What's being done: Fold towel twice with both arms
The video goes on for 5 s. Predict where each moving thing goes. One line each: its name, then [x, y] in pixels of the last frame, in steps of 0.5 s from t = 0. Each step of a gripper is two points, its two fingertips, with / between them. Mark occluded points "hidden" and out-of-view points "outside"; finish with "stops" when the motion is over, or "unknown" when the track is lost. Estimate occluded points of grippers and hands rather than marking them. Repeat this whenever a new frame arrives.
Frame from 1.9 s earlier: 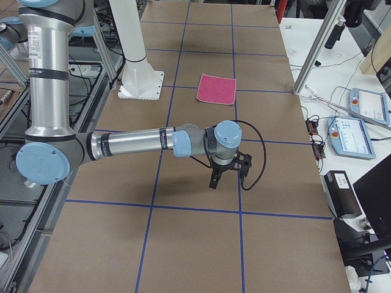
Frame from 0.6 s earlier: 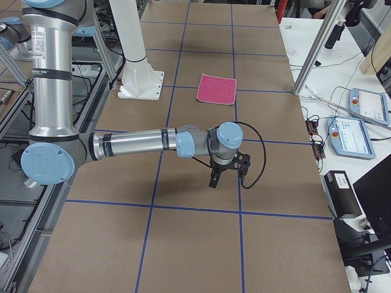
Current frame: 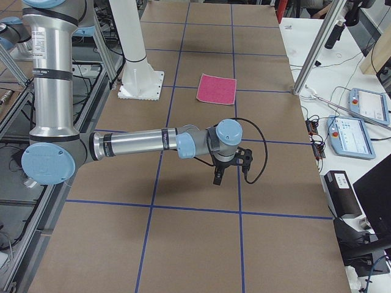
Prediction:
robot's left gripper: outside [223, 1]/[224, 5] [220, 12]/[223, 15] [218, 27]/[222, 31] [215, 37]/[219, 41] [212, 42]/[217, 46] stops
robot's right gripper: [220, 162]/[217, 181] [222, 153]/[221, 171] [222, 144]/[222, 162] [224, 120]/[221, 136] [220, 91]/[214, 104] [207, 84]/[198, 95] [201, 87]/[192, 95] [200, 91]/[192, 98] [200, 93]/[193, 99] [199, 96]/[195, 100] [198, 98]/[198, 98]

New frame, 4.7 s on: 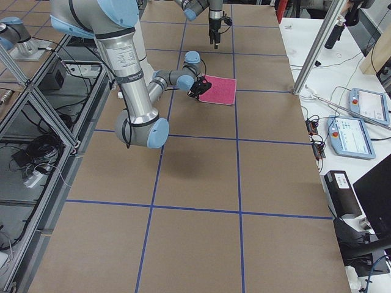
robot's left gripper: [212, 42]/[216, 47] [211, 43]/[216, 48] [203, 55]/[208, 60] [201, 66]/[205, 71] [201, 70]/[205, 75] [199, 73]/[202, 77] [200, 75]/[201, 76] [200, 74]/[200, 74] [198, 71]/[198, 71] [196, 67]/[196, 67] [200, 66]/[200, 66]
robot's right gripper: [198, 98]/[197, 99] [198, 98]/[198, 98] [198, 98]/[198, 98] [198, 98]/[197, 98] [198, 98]/[197, 98] [197, 98]/[197, 98] [197, 98]/[197, 98] [198, 97]/[198, 97] [196, 95]/[196, 95] [195, 92]/[195, 92] [202, 92]/[202, 92]

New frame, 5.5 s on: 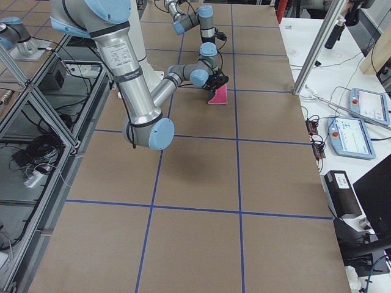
robot's left gripper: [212, 65]/[212, 65] [218, 67]/[218, 67] [223, 69]/[223, 69] [224, 72]/[224, 72] [223, 71]/[225, 73] [222, 67]/[229, 71] stops
robot's right gripper: [214, 91]/[214, 91] [217, 91]/[217, 91] [220, 92]/[220, 92] [225, 95]/[224, 95] [229, 95]/[225, 97] [233, 88]/[221, 96] [223, 91]/[212, 98] [219, 94]/[208, 101] [218, 95]/[209, 102] [217, 98]/[210, 102] [217, 98]/[213, 101]

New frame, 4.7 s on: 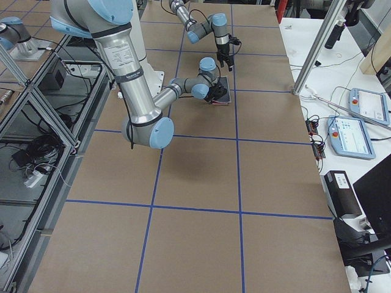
pink and grey towel: [221, 90] [220, 91] [217, 91] [208, 90] [201, 89] stops
robot's left gripper: [223, 65]/[231, 69] [223, 65]/[231, 69] [223, 65]/[231, 69] [223, 64]/[231, 68] [223, 64]/[230, 67] [222, 65]/[229, 68] [217, 69]/[222, 73] [213, 73]/[216, 76] [212, 76]/[214, 78] [213, 78]/[214, 79] [214, 78]/[214, 78]
robot's right gripper: [217, 98]/[211, 102] [216, 99]/[215, 100] [212, 97]/[212, 97] [198, 89]/[198, 90] [187, 83]/[187, 83] [193, 80]/[184, 84] [205, 77]/[192, 84] [208, 79]/[196, 87] stops

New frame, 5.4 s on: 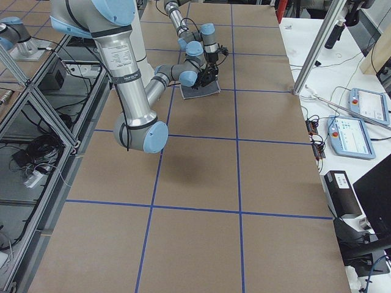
pink and grey towel: [200, 89] [206, 90] [211, 90] stops
robot's left gripper: [218, 78]/[218, 78] [227, 82]/[227, 82] [231, 81]/[232, 82] [217, 70]/[222, 72] [205, 73]/[209, 74] [197, 77]/[201, 78] [197, 79]/[199, 80] stops
robot's right gripper: [210, 80]/[198, 88] [212, 83]/[200, 92] [214, 85]/[202, 93] [217, 88]/[206, 96] [220, 94]/[208, 102] stops

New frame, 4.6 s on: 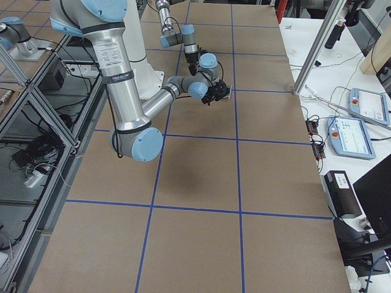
pink and grey towel: [212, 91] [212, 91] [213, 91] [216, 90] [220, 90] [223, 90] [226, 90] stops
robot's left gripper: [196, 80]/[198, 81] [196, 80]/[197, 80] [196, 78]/[196, 78] [200, 77]/[200, 77] [216, 78]/[216, 78] [231, 79]/[231, 79] [237, 80]/[237, 80] [239, 78]/[244, 79] [238, 70]/[247, 70] [234, 65]/[242, 65] [231, 69]/[239, 69]
robot's right gripper: [221, 96]/[209, 104] [222, 95]/[209, 104] [221, 96]/[209, 104] [221, 99]/[209, 107] [223, 102]/[211, 111] [223, 103]/[211, 112] [224, 105]/[212, 114] [224, 104]/[212, 113] [226, 101]/[214, 109] [230, 93]/[218, 101] [235, 90]/[223, 98]

